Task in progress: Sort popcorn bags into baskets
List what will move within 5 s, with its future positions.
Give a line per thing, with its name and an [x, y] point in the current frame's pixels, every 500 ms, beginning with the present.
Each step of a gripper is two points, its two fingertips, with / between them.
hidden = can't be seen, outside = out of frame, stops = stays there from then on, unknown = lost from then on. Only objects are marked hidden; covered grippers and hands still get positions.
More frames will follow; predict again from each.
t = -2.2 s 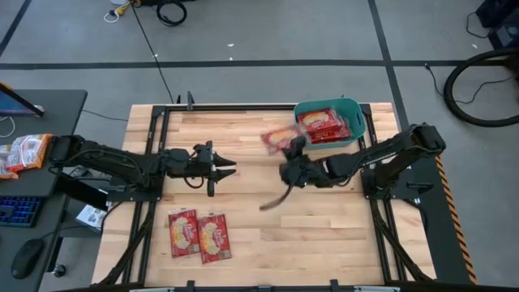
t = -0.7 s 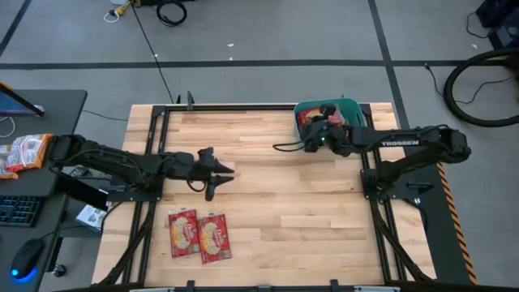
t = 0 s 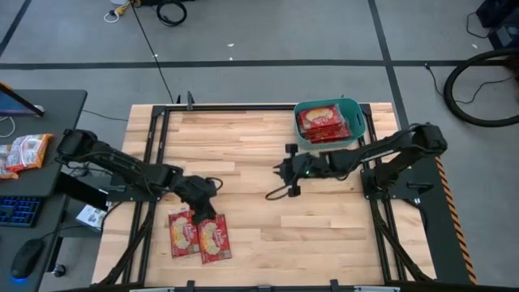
red popcorn bag: [214, 238] [221, 235] [234, 218] [237, 200] [238, 200] [239, 200] [240, 200] [245, 190] [259, 168] [289, 130] [304, 121]
robot's left gripper: [215, 215]/[215, 220] [207, 229]/[208, 233] [233, 195]/[235, 200] [239, 198]/[240, 204] [229, 194]/[230, 200] [227, 193]/[228, 199] [230, 196]/[231, 202] [233, 197]/[234, 203] [236, 192]/[237, 198] [234, 193]/[235, 199] [232, 199]/[233, 205]
robot's right gripper: [274, 171]/[274, 167] [270, 183]/[269, 179] [268, 187]/[267, 183] [271, 197]/[269, 193] [255, 206]/[254, 203] [248, 212]/[244, 206] [250, 208]/[245, 201] [248, 204]/[246, 202] [262, 177]/[261, 177] [287, 140]/[287, 139] [313, 126]/[313, 125]

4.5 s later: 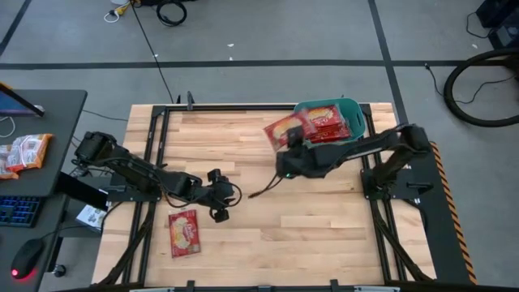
red popcorn bag: [289, 130] [304, 121] [319, 113] stops
red popcorn bag: [184, 233] [184, 233] [184, 233] [184, 233] [184, 233] [185, 233] [200, 223] [218, 208] [219, 208] [222, 210] [224, 211]
robot's left gripper: [234, 193]/[235, 199] [232, 199]/[233, 205] [230, 205]/[231, 211] [221, 214]/[223, 220] [199, 219]/[201, 225] [182, 227]/[183, 233] [206, 210]/[208, 215] [221, 209]/[222, 215] [204, 200]/[205, 206] [212, 204]/[214, 209] [216, 203]/[218, 209]
robot's right gripper: [287, 140]/[287, 139] [313, 126]/[313, 125] [319, 119]/[320, 116] [317, 123]/[318, 117] [305, 125]/[308, 118] [287, 142]/[289, 135] [279, 169]/[279, 162] [267, 188]/[266, 181] [249, 205]/[247, 198] [239, 218]/[235, 212] [239, 220]/[235, 216]

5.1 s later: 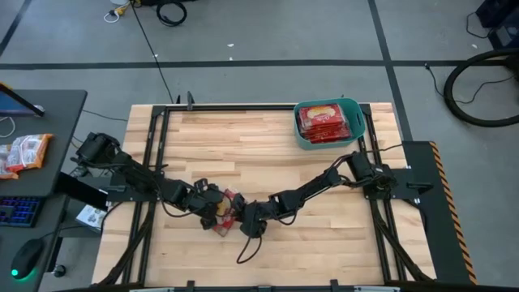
red popcorn bag: [224, 212] [223, 211] [223, 209] [227, 210] [232, 211] [238, 213] [243, 204] [256, 177] [274, 152] [298, 133] [319, 118]
robot's left gripper: [217, 203]/[219, 209] [219, 203]/[220, 209] [219, 205]/[220, 212] [214, 203]/[215, 209] [223, 205]/[224, 211] [230, 207]/[230, 213] [230, 208]/[231, 214] [229, 203]/[230, 209] stops
robot's right gripper: [237, 220]/[232, 216] [234, 216]/[233, 215] [237, 207]/[237, 206] [240, 213]/[238, 210] [247, 213]/[243, 209] [249, 217]/[245, 214] [248, 214]/[247, 213] [260, 185]/[260, 184] [280, 153]/[279, 152] [307, 131]/[307, 130] [320, 124]/[320, 122]

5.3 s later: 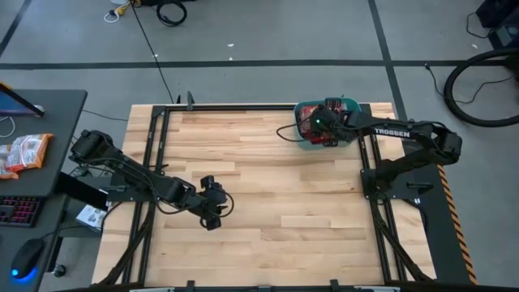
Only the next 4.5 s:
robot's left gripper: [226, 200]/[227, 207] [227, 199]/[227, 205] [220, 188]/[221, 193] [209, 172]/[209, 174] [204, 168]/[204, 168] [203, 163]/[203, 163] [200, 168]/[200, 168] [200, 173]/[200, 175] stops
robot's right gripper: [325, 120]/[326, 117] [321, 120]/[323, 114] [312, 130]/[313, 124] [318, 137]/[319, 131] [318, 142]/[319, 137] [323, 142]/[324, 138] [323, 148]/[324, 145] stops

